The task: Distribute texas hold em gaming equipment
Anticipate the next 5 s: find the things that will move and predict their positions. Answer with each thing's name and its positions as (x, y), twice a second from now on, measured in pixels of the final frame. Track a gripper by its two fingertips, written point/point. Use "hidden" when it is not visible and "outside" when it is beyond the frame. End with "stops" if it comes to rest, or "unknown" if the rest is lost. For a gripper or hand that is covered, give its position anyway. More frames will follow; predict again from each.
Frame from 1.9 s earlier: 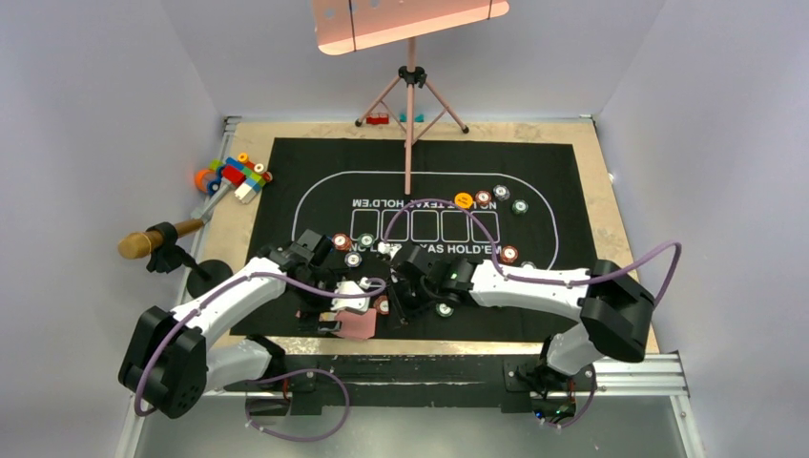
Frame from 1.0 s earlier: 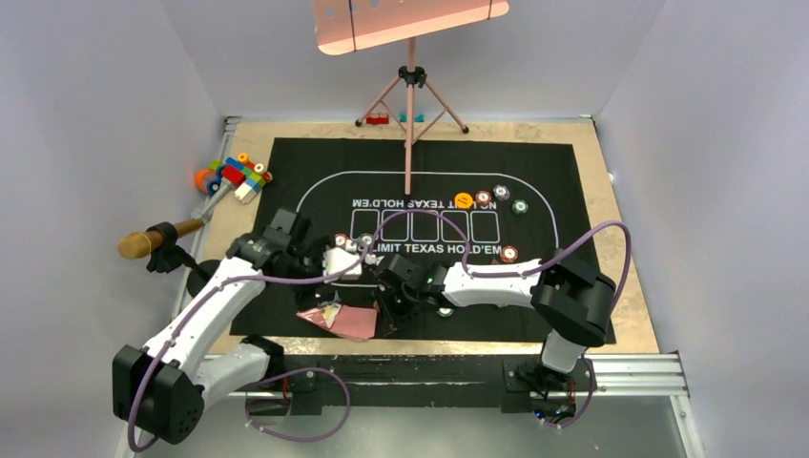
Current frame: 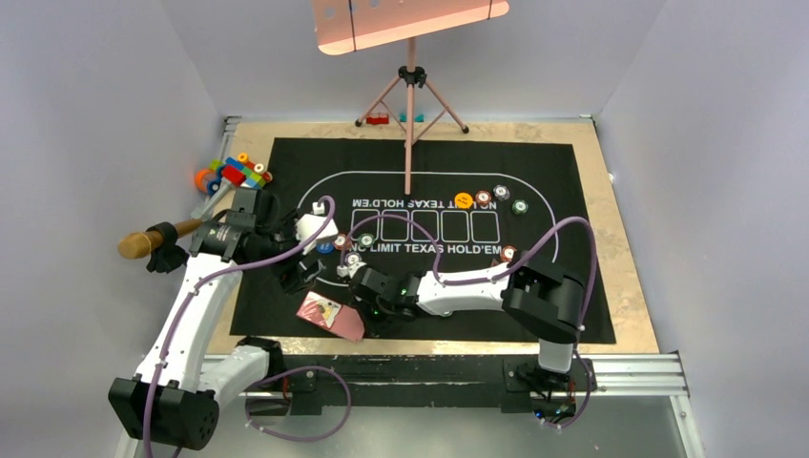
red playing card box: (331, 316) (328, 315) (327, 315) (327, 315) (327, 315) (328, 317) (328, 320) (329, 321) (331, 319) (350, 288) (353, 274)
left gripper: (303, 286)/(319, 269) (301, 289)/(316, 274) (298, 295)/(313, 280) (299, 302)/(314, 289) (304, 310)/(318, 295) (311, 319)/(322, 300) (317, 327)/(327, 306) (321, 333)/(330, 310) (322, 331)/(332, 308) (341, 301)/(345, 277) (344, 286)/(346, 263)
right gripper: (369, 330)/(374, 330) (360, 329)/(365, 329) (358, 329)/(363, 329) (365, 328)/(370, 328) (387, 310)/(393, 312) (407, 293)/(411, 291) (419, 285)/(419, 277) (427, 280)/(424, 267) (425, 279)/(422, 265) (395, 275)/(396, 257) (384, 266)/(385, 249)

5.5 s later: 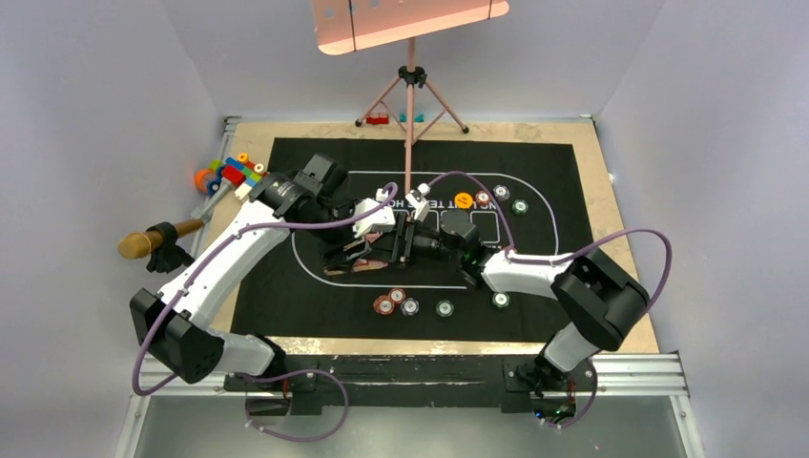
left gripper: (346, 271)/(346, 249) (339, 275)/(339, 245) (331, 278)/(331, 240) (340, 274)/(340, 240) (346, 272)/(346, 240) (347, 273)/(347, 246) (346, 278)/(344, 255) (345, 284)/(342, 260) stops
right gripper: (374, 257)/(374, 240) (369, 256)/(370, 244) (363, 254)/(367, 247) (369, 251)/(373, 238) (373, 249)/(376, 235) (372, 252)/(375, 235) (369, 258)/(371, 235) (366, 260)/(367, 236) (362, 264)/(364, 243) (361, 268)/(365, 257) (371, 266)/(374, 260)

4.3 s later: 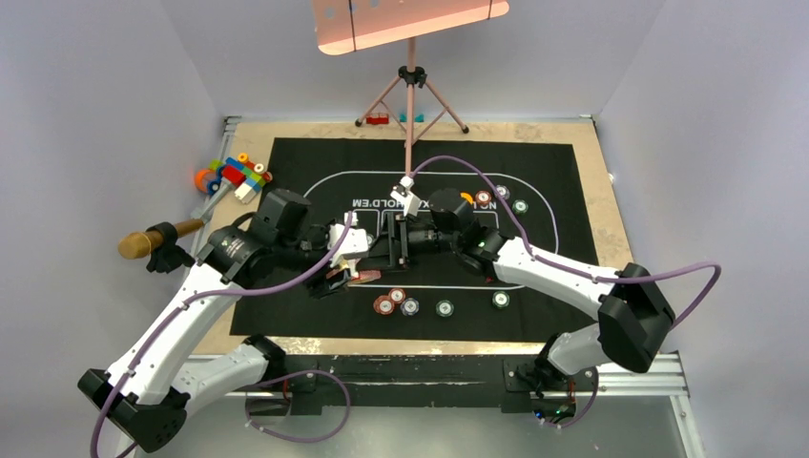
red-backed playing card: hidden (360, 266) (360, 266) (361, 269) (362, 268) (363, 264) (364, 265) (367, 265) (375, 259) (389, 247) (403, 231)
right gripper: (358, 268)/(363, 256) (368, 266)/(371, 259) (370, 264)/(373, 258) (361, 266)/(366, 257) (361, 267)/(365, 259) (374, 262)/(376, 256) (374, 258)/(377, 247) (366, 262)/(370, 252) (377, 260)/(379, 256) (395, 247)/(396, 243) (410, 231)/(411, 227)

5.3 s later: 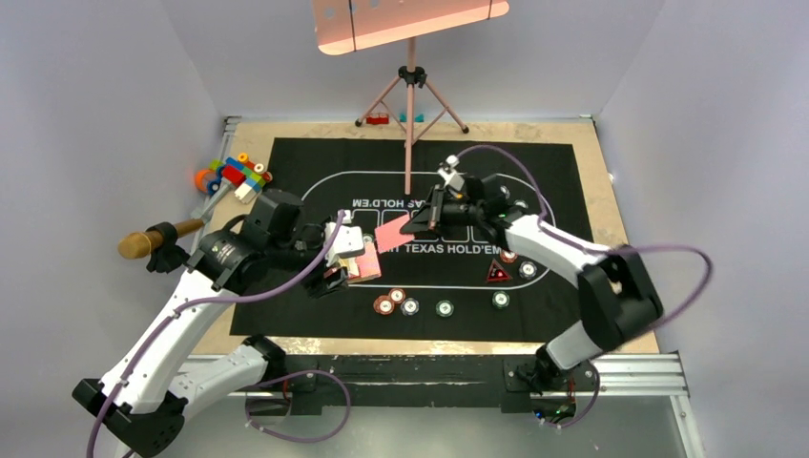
red-backed playing card: hidden hidden hidden hidden hidden (361, 264) (362, 261) (364, 259) (371, 254) (382, 249) (416, 217)
right gripper: (399, 232)/(401, 228) (373, 232)/(374, 227) (349, 226)/(349, 220) (353, 227)/(359, 215) (363, 235)/(372, 219) (369, 249)/(376, 237) (367, 255)/(372, 247) (364, 262)/(367, 256) (375, 258)/(377, 254) (389, 250)/(391, 246) (425, 217)/(426, 214)

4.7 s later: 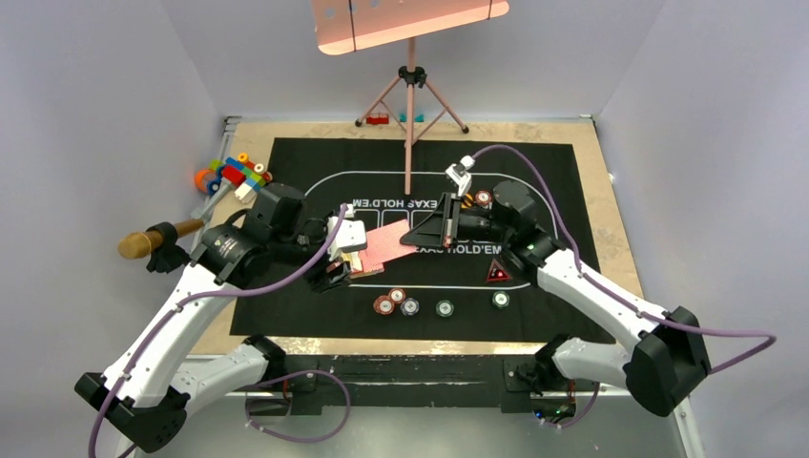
red-backed playing card: (391, 242) (439, 194) (465, 177) (480, 171) (482, 173) hidden (482, 173) stops
red-backed playing card: hidden hidden hidden hidden hidden hidden (365, 258) (365, 257) (369, 254) (376, 250) (382, 245)
right gripper: (399, 242)/(401, 238) (448, 195)/(450, 193) (472, 179)/(474, 175) (488, 169)/(490, 160) (498, 161)/(495, 145) (419, 209)/(423, 193) (371, 241)/(377, 224) (359, 251)/(364, 239) (363, 252)/(368, 244) (376, 248)/(379, 242) (388, 244)/(390, 239)

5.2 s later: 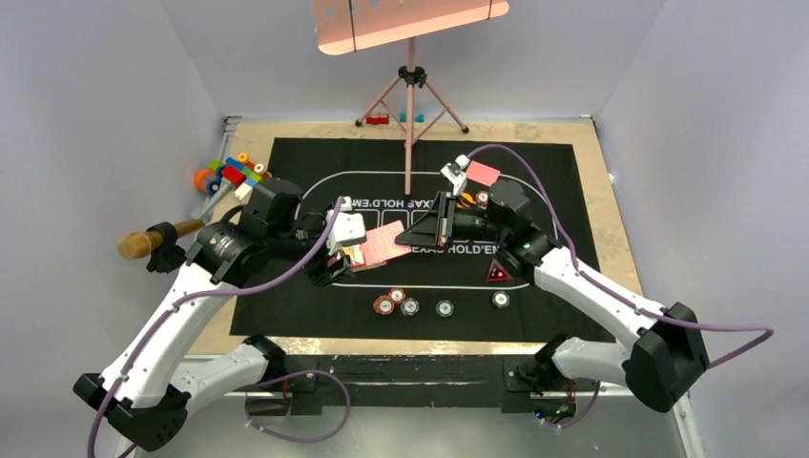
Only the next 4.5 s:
red-backed playing card: (386, 243) (430, 235) (462, 261) (477, 283) stops
red-backed playing card: hidden hidden hidden hidden hidden hidden hidden (369, 253) (374, 247) (385, 240)
right gripper: (394, 242)/(396, 238) (439, 235)/(441, 231) (469, 260)/(470, 256) (488, 279)/(486, 271) (484, 266)/(476, 252) (447, 242)/(440, 229) (399, 245)/(400, 230) (360, 247)/(366, 231) (370, 246)/(374, 240) (388, 238)/(389, 234)

